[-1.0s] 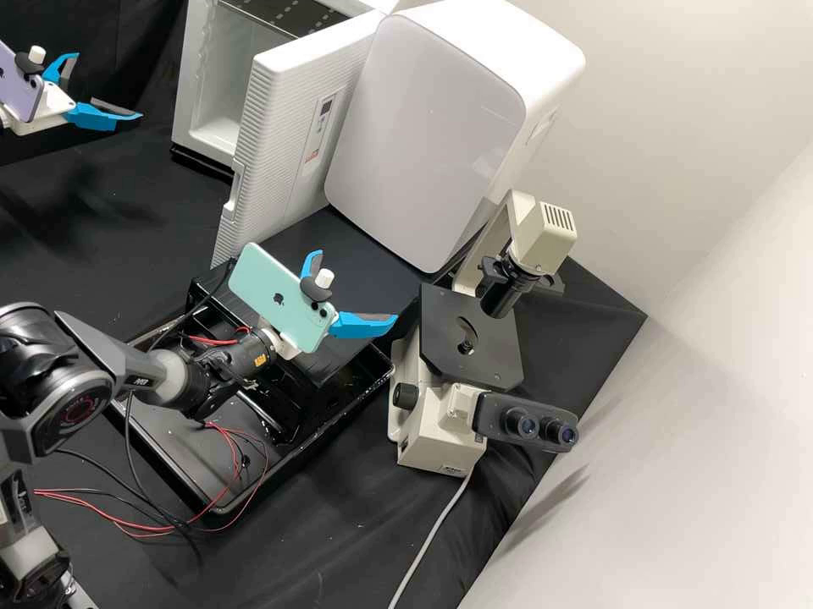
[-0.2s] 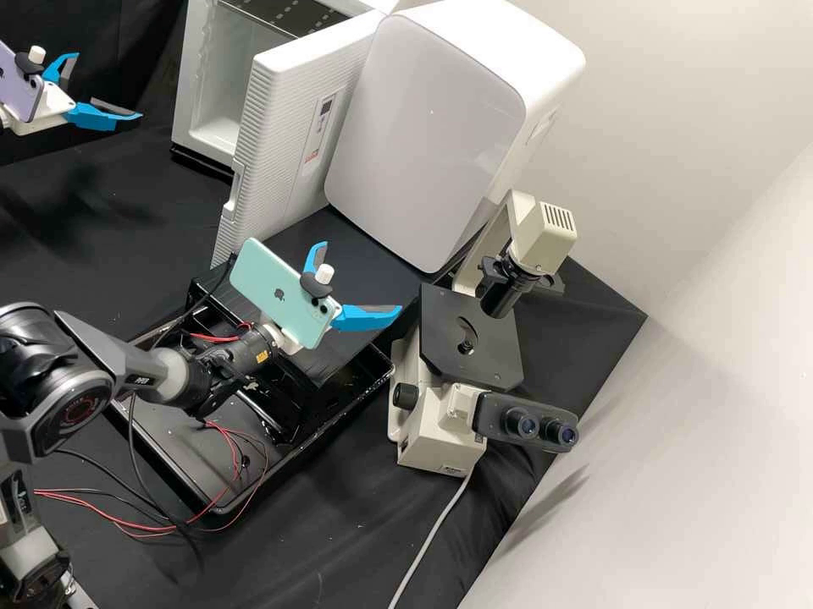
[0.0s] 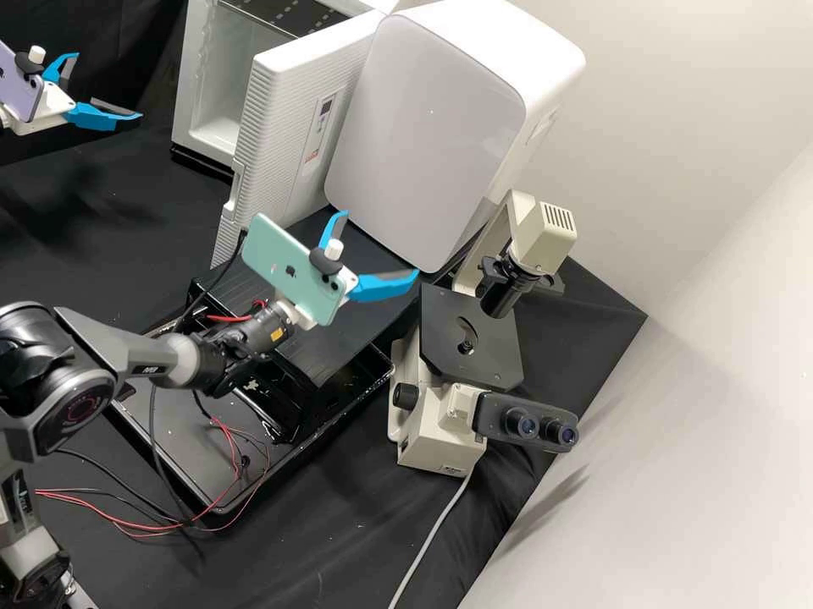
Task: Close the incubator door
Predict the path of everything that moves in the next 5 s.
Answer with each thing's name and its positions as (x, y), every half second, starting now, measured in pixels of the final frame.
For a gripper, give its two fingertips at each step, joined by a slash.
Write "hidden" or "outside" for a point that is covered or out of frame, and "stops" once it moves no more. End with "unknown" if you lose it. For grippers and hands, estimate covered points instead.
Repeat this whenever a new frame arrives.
white ribbed incubator door: (292, 136) (292, 136) (292, 136) (292, 136) (285, 133) (273, 123) (261, 114) (256, 105) (258, 97) (259, 90) (264, 85)
robot's right gripper: (403, 264)/(367, 232) (406, 188)/(366, 163) (397, 144)/(354, 124) (385, 100)/(340, 85) (381, 80)/(336, 67) (360, 64)/(315, 52) (349, 28)/(302, 17) (351, 20)/(304, 10) (336, 21)/(290, 11) outside (318, 15)/(272, 3)

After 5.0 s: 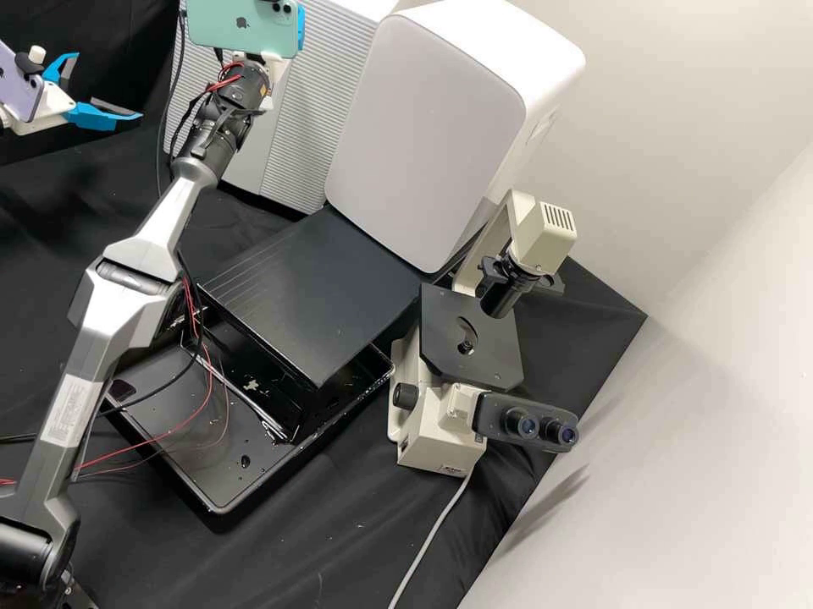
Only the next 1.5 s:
robot's right gripper: (318, 15)/(272, 3) (326, 37)/(281, 23) (308, 17)/(257, 3) (309, 73)/(260, 58)

